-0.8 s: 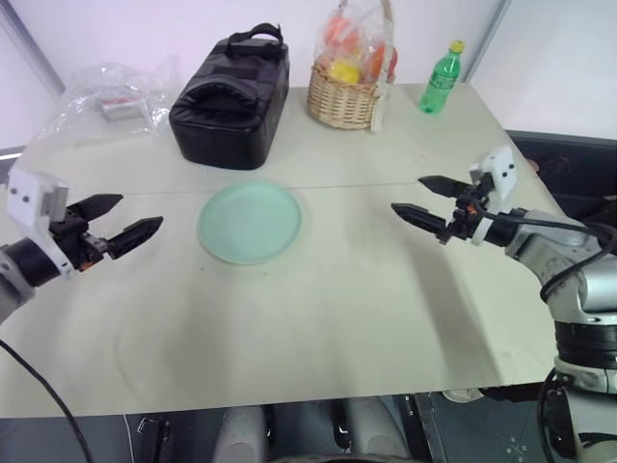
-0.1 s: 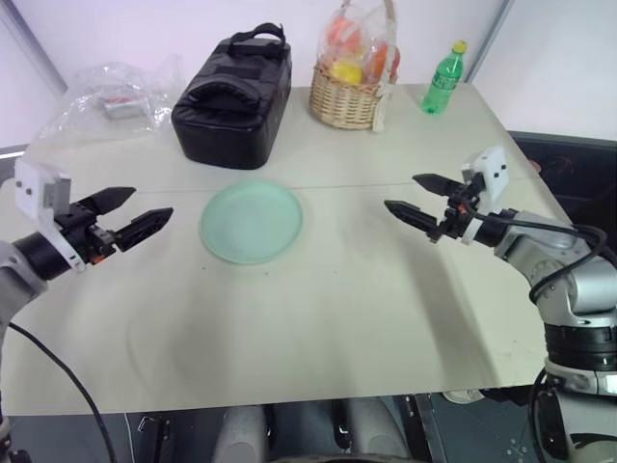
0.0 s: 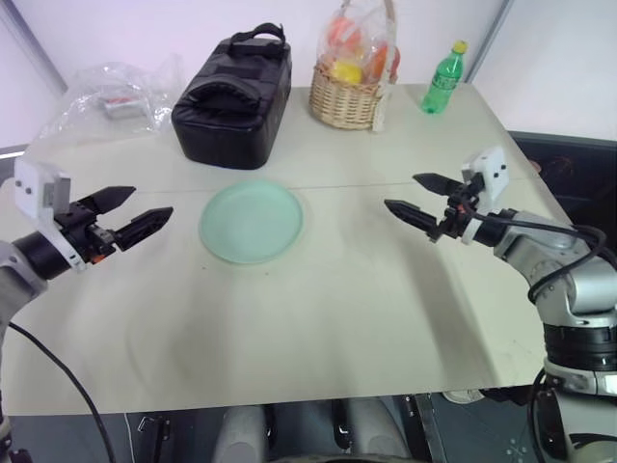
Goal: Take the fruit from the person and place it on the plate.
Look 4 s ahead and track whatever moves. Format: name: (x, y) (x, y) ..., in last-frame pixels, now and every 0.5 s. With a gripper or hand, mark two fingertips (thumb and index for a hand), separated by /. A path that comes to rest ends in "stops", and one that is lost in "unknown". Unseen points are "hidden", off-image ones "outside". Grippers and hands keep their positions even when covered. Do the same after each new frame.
green apple: hidden (474, 92) (358, 81) (283, 100) (208, 119) (212, 115) (223, 145) (251, 185) (281, 224)
left gripper: (135, 188)/(174, 207) (134, 187)/(173, 205) (134, 173)/(175, 192) (133, 143)/(185, 162) (132, 113)/(194, 133) (172, 109)/(223, 124) (199, 140)/(243, 152) (229, 177)/(268, 193) (215, 164)/(259, 178)
right gripper: (413, 176)/(384, 201) (414, 176)/(385, 200) (408, 173)/(380, 197) (391, 168)/(367, 191) (375, 164)/(353, 186) (380, 168)/(355, 188) (378, 171)/(354, 195) (367, 179)/(346, 207) (364, 186)/(345, 216)
human hand: outside (485, 74)/(438, 77) (369, 62)/(327, 56) (285, 78)/(272, 82) (201, 95)/(218, 108) (204, 93)/(221, 107) (332, 126)/(332, 128) (592, 180)/(581, 174) outside

